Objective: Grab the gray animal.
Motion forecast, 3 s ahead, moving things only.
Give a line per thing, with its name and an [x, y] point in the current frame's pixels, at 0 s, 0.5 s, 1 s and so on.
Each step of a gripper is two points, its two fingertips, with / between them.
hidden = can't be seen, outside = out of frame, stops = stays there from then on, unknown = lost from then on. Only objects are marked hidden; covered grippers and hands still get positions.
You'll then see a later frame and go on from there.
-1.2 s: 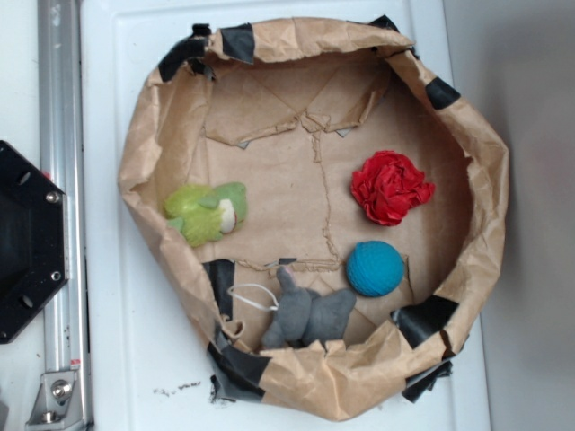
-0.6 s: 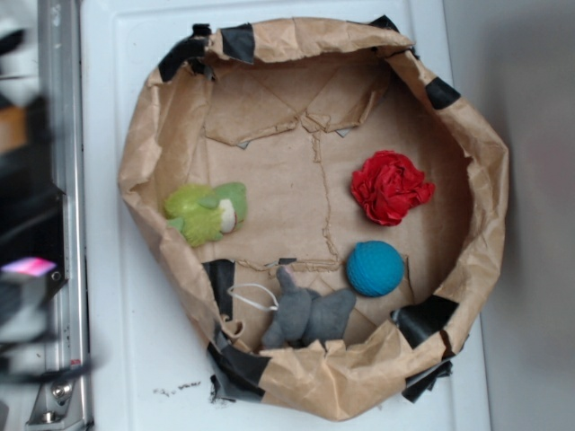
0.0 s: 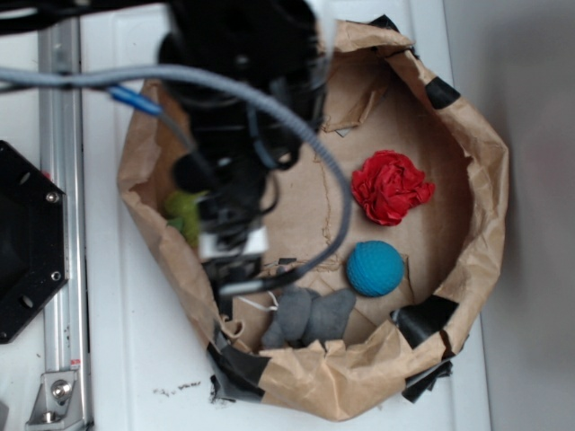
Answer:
gray plush animal: [306, 316] [306, 316] [306, 321] hidden hidden [291, 188] [287, 162]
blue ball: [375, 268] [375, 268] [375, 268] [373, 260] [374, 248] [380, 242] [380, 242]
black robot gripper: [214, 199]/[273, 189] [262, 265]/[325, 254] [274, 307]/[332, 298] [285, 308]/[326, 304] [289, 263]/[316, 263] [280, 183]/[309, 181] [270, 156]/[302, 149]

